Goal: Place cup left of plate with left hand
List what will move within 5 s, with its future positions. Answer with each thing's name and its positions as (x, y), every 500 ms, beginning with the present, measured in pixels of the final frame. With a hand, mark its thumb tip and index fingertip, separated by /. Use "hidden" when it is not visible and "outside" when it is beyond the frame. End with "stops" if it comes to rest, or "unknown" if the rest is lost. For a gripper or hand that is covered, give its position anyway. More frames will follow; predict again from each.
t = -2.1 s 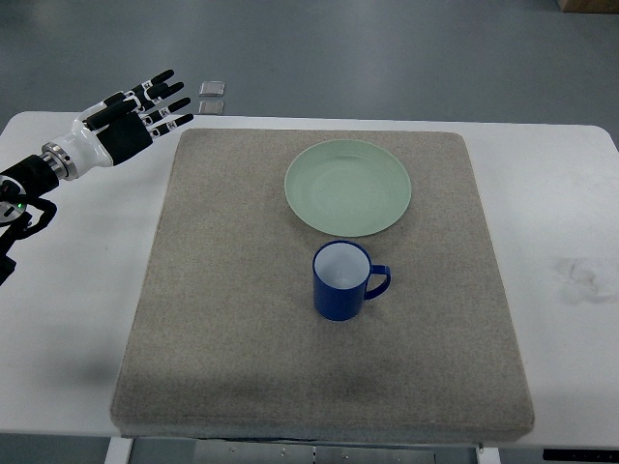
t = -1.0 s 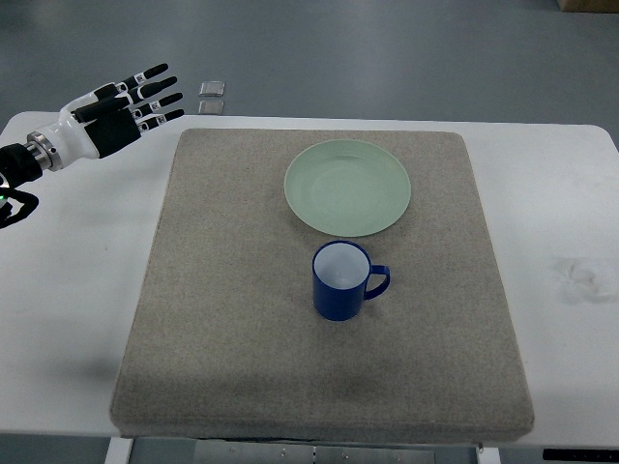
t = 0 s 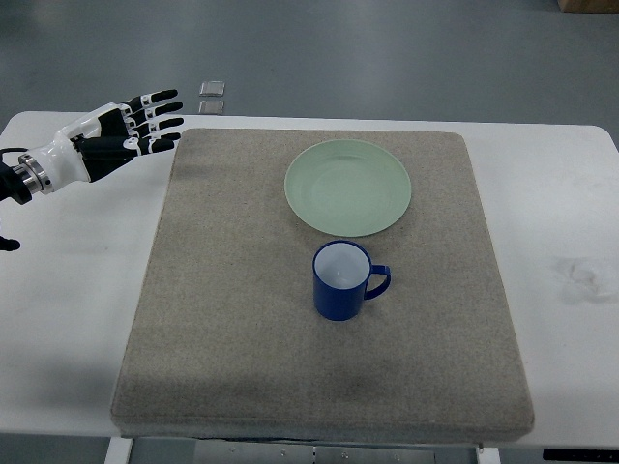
black and white robot hand: (174, 145)/(177, 93) (226, 212)/(240, 149) (272, 274)/(295, 205) (295, 294)/(322, 223) (311, 305)/(341, 232) (328, 303)/(358, 229) (340, 312)/(371, 238) (342, 314)/(373, 241) (343, 314)/(375, 246) (346, 310)/(376, 254) (337, 291)/(362, 244)

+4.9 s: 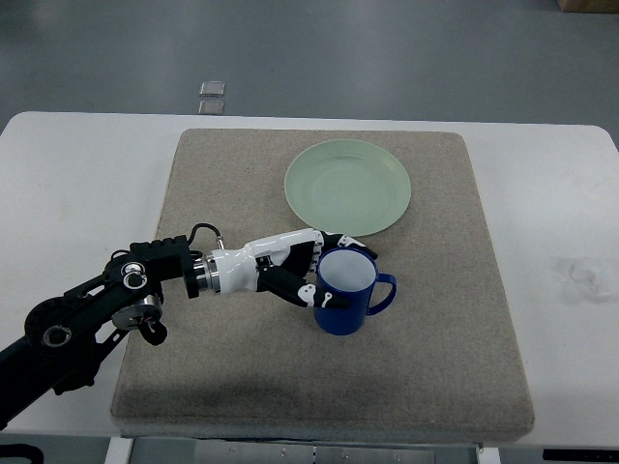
blue mug: (348, 290) (290, 241) (231, 191) (173, 142) (188, 156) (188, 166) (188, 169) (192, 175) stops
black and white robot hand: (350, 304)/(377, 256) (294, 250)/(311, 204) (238, 196)/(246, 151) (183, 142)/(180, 99) (200, 156)/(194, 115) (201, 165)/(193, 124) (201, 169)/(192, 127) (199, 171)/(186, 119) (163, 133)/(148, 80) (126, 96)/(109, 40) (102, 74)/(92, 20)

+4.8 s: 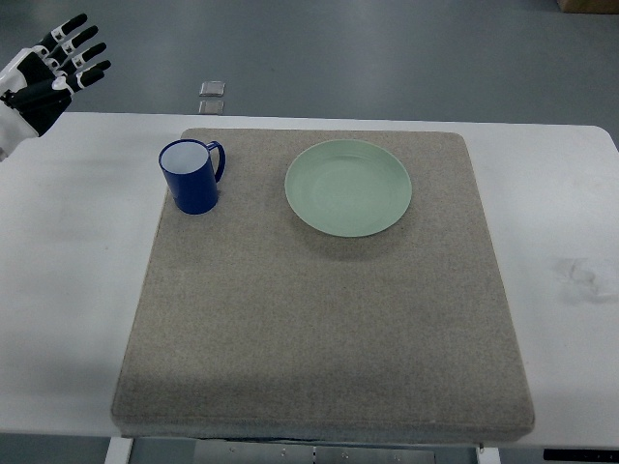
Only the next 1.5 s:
black and white robot hand: (104, 73)/(86, 16) (99, 74)/(101, 25) (94, 74)/(115, 34) (89, 74)/(130, 43)

